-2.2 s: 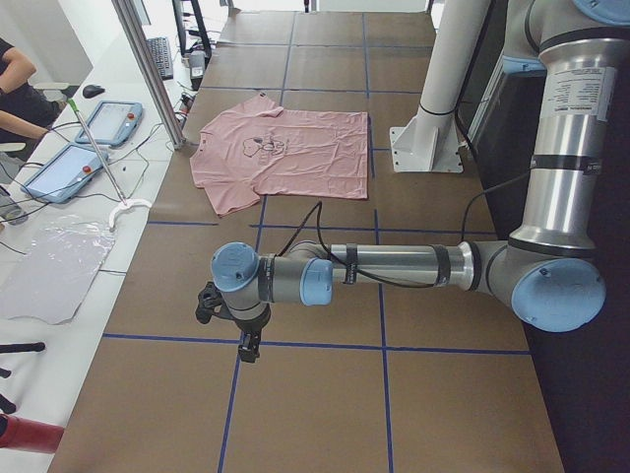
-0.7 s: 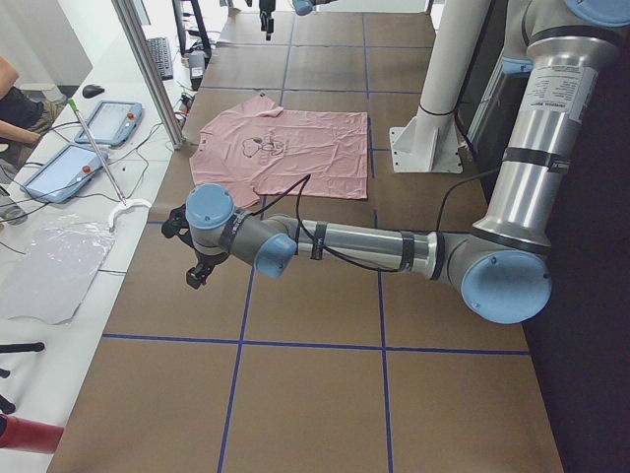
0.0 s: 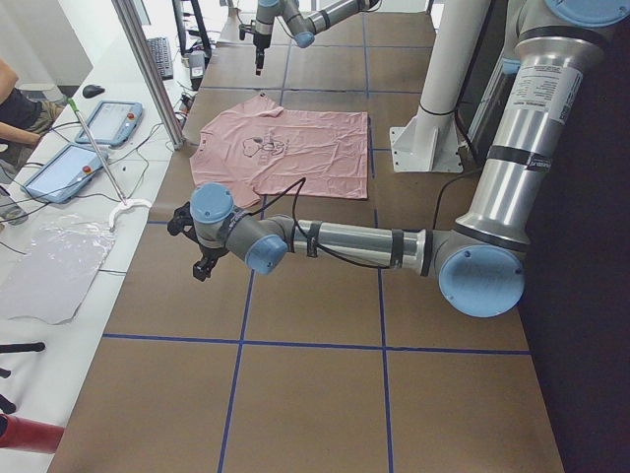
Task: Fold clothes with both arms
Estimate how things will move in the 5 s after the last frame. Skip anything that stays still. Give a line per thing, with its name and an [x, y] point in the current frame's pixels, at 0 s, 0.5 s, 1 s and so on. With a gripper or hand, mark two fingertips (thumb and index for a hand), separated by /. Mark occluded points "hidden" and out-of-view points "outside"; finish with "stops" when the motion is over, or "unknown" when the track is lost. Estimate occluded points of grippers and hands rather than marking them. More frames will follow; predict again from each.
robot's left gripper: [208, 274]/[228, 248] [208, 272]/[228, 247] [208, 271]/[228, 246] [207, 268]/[225, 242] [208, 269]/[225, 242] [208, 269]/[225, 243] [208, 269]/[225, 243] [208, 270]/[226, 243] [209, 270]/[226, 244] [205, 262]/[221, 235] [212, 228]/[222, 204]
robot's right gripper: [260, 77]/[259, 67] [262, 90]/[262, 81] [265, 98]/[264, 88] [266, 101]/[266, 90] [265, 101]/[264, 93] [261, 98]/[261, 97] [257, 97]/[257, 96] [251, 108]/[251, 108] [246, 118]/[246, 118] [252, 123]/[253, 115] [270, 103]/[274, 93]

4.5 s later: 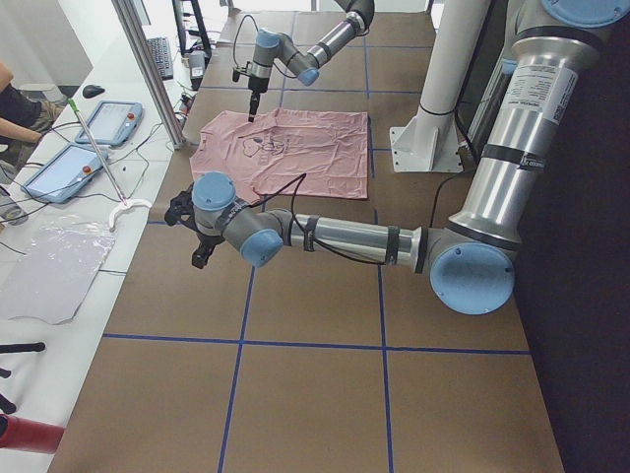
hand on the left: [42, 136]/[45, 141] [42, 136]/[45, 141] [42, 136]/[45, 141] [42, 136]/[45, 141] [44, 135]/[47, 139] [46, 133]/[48, 137] [47, 131]/[50, 135] [49, 130]/[52, 134] [50, 128]/[54, 132] [65, 110]/[70, 112] [69, 102]/[75, 103]
hand on the right: outside outside outside outside outside outside [99, 57]/[103, 53] [97, 62]/[101, 58] [94, 66]/[99, 62] [91, 68]/[97, 63] [89, 70]/[95, 66]
robot's left gripper: [205, 264]/[222, 237] [211, 230]/[222, 206] [230, 213]/[234, 192] [228, 216]/[231, 198] [222, 222]/[225, 204] [219, 221]/[222, 206] [218, 219]/[220, 207] [218, 212]/[218, 212] [218, 192]/[218, 192] [234, 164]/[234, 164] [238, 151]/[238, 151]
robot's right gripper: [251, 123]/[252, 116] [269, 104]/[272, 95] [278, 86]/[279, 75] stops

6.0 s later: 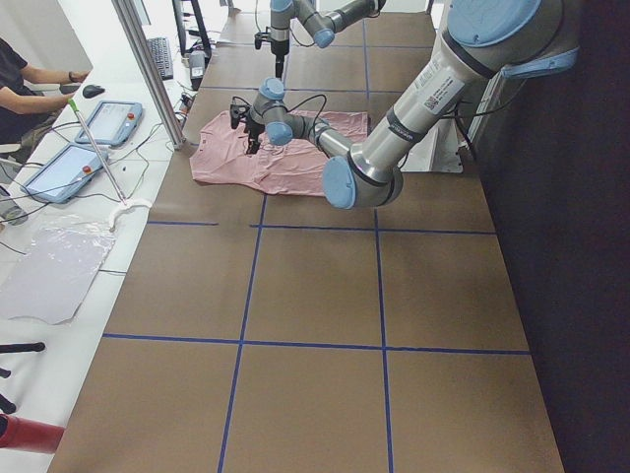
robot's left gripper: [250, 154]/[248, 134] [271, 161]/[269, 142] [297, 170]/[296, 150] [299, 169]/[298, 150] stops
robot's right gripper: [281, 86]/[282, 75] [297, 90]/[300, 80] [327, 101]/[330, 93] [350, 113]/[353, 104] [355, 116]/[358, 106] [360, 118]/[362, 107] [363, 119]/[365, 108] [364, 120]/[366, 109] [364, 118]/[365, 113] stops

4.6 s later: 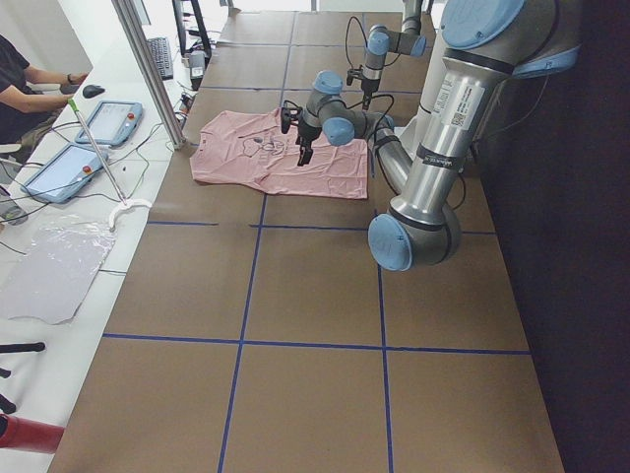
pink printed T-shirt: [282, 152] [282, 152] [282, 152] [282, 152] [282, 152] [282, 152] [282, 152] [282, 152] [283, 152] [289, 151] [297, 149]
hand on the left: [72, 97]/[78, 97] [71, 98]/[77, 98] [68, 103]/[73, 104] [60, 115]/[64, 118] [53, 124]/[57, 128] [51, 126]/[55, 129] stops
hand on the right: [84, 78]/[90, 74] [84, 77]/[90, 73] [86, 76]/[91, 72] [88, 72]/[94, 69] [88, 73]/[93, 70] [76, 88]/[81, 87] [64, 104]/[68, 104] [54, 115]/[59, 117] stops
robot's left gripper: [300, 165]/[299, 146] [306, 169]/[304, 149] [333, 183]/[327, 165] [353, 195]/[345, 178] [361, 201]/[353, 184] [364, 202]/[357, 185] [366, 204]/[359, 188] [365, 202]/[361, 192] [364, 198]/[363, 194] [365, 193]/[365, 192] [368, 189]/[368, 188]

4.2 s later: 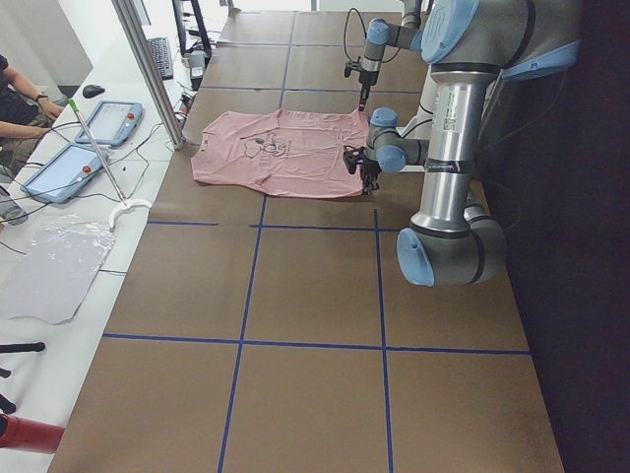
pink printed T-shirt: [283, 152] [292, 150] [300, 148] [305, 147] [303, 149] [301, 151] [297, 151] [291, 151] [287, 152] stops
robot's left gripper: [364, 194]/[364, 194] [366, 192]/[366, 191] [372, 186]/[372, 186] [397, 165]/[397, 165] [404, 154]/[404, 153] [356, 155]/[356, 155] [313, 158]/[313, 158] [277, 169]/[277, 169] [261, 185]/[261, 184] [255, 183]/[255, 183] [254, 181]/[254, 180]
robot's right gripper: [362, 112]/[362, 112] [362, 111]/[362, 111] [369, 100]/[369, 100] [389, 90]/[389, 90] [382, 86]/[382, 86] [343, 90]/[343, 90] [303, 85]/[303, 84] [276, 90]/[277, 90] [265, 94]/[265, 94] [259, 96]/[259, 96] [258, 98]/[258, 98]

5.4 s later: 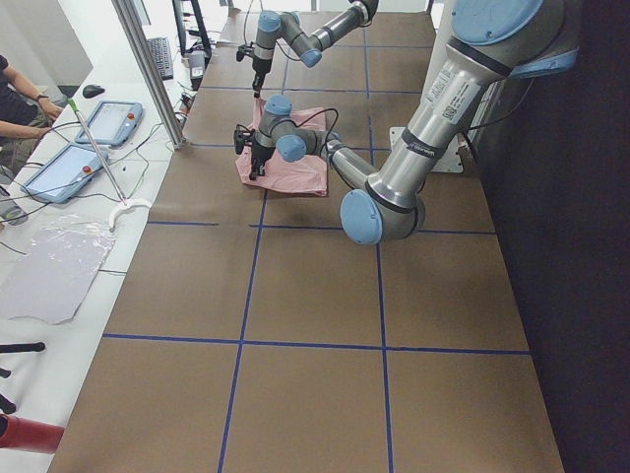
pink printed T-shirt: [283, 152] [283, 152] [283, 153] [283, 154] [283, 154] [283, 154] [283, 154] [283, 154] [298, 146] [319, 136] [340, 125]
robot's left gripper: [253, 179]/[253, 179] [253, 182]/[252, 175] [253, 183]/[250, 164] [253, 179]/[251, 160] [256, 178]/[254, 159] [256, 176]/[254, 157] [256, 176]/[254, 157] [256, 176]/[254, 157] [256, 175]/[254, 156] [258, 170]/[256, 150] [263, 165]/[262, 146]
robot's right gripper: [258, 99]/[258, 98] [257, 100]/[259, 97] [262, 99]/[266, 91] [290, 103]/[296, 95] [310, 114]/[316, 105] [318, 117]/[323, 107] [320, 116]/[325, 107] [321, 115]/[323, 112] [325, 112]/[325, 111] [353, 100]/[353, 100] [395, 95]/[395, 95]

